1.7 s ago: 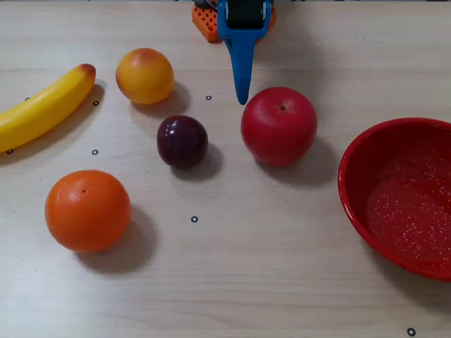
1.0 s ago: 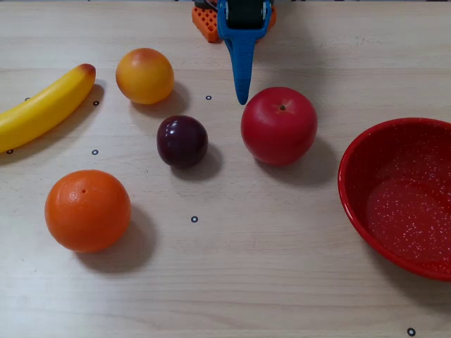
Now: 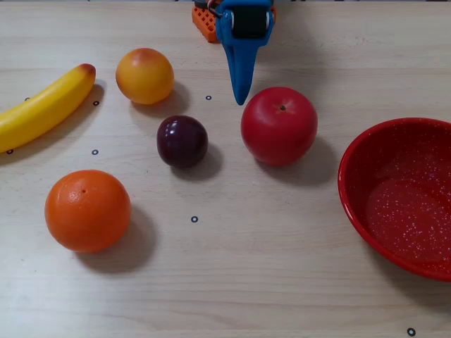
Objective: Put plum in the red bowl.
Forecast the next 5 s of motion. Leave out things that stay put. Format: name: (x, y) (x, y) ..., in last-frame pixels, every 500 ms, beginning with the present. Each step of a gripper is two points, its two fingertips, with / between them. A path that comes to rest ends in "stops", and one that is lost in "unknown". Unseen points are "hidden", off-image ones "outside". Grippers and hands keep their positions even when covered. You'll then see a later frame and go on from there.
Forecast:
blue robot gripper: (240, 102)/(241, 104) (227, 84)/(228, 87) (214, 67)/(216, 69) (194, 83)/(192, 93) (186, 94)/(195, 115) (179, 106)/(197, 137) (172, 113)/(200, 153) (168, 105)/(203, 145) (167, 106)/(208, 147) (167, 117)/(209, 160) (168, 129)/(211, 173)

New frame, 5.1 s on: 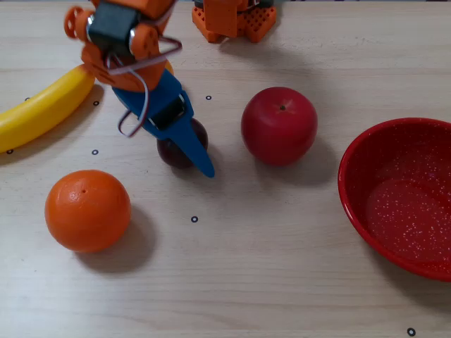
dark purple plum: (183, 142) (183, 142) (183, 142) (183, 143) (183, 145) (178, 141) (171, 133) (185, 121) (265, 101) (381, 66) (450, 82)
blue robot gripper: (168, 131)/(211, 176) (170, 135)/(217, 178) (171, 136)/(217, 178) (171, 137)/(211, 177) (172, 138)/(206, 175) (167, 135)/(198, 172) (159, 129)/(189, 168) (170, 120)/(202, 160) (241, 113)/(293, 141) (348, 89)/(398, 94) (421, 104)/(450, 98)

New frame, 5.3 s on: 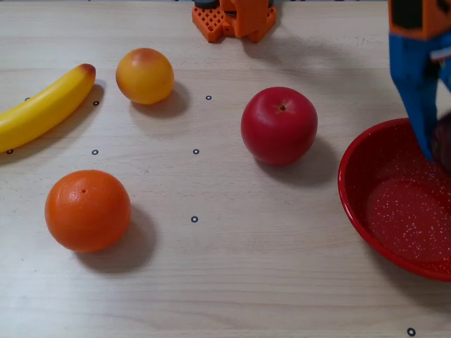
dark purple plum: (450, 143) (442, 179) (437, 204) (438, 210) (407, 220) (400, 222) stops
blue robot gripper: (431, 159)/(450, 158) (417, 188)/(450, 192) (405, 205)/(450, 213) (398, 202)/(450, 214) (397, 189)/(450, 202) (409, 157)/(450, 167) (398, 133)/(425, 140) (357, 98)/(364, 98) (299, 38)/(302, 38) (256, 40)/(258, 41) (245, 84)/(247, 85)

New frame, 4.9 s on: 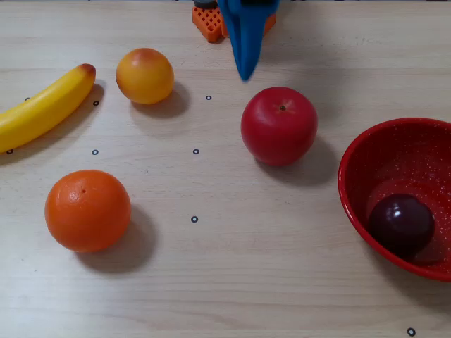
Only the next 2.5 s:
blue robot gripper: (244, 79)/(246, 80) (249, 104)/(251, 105) stops

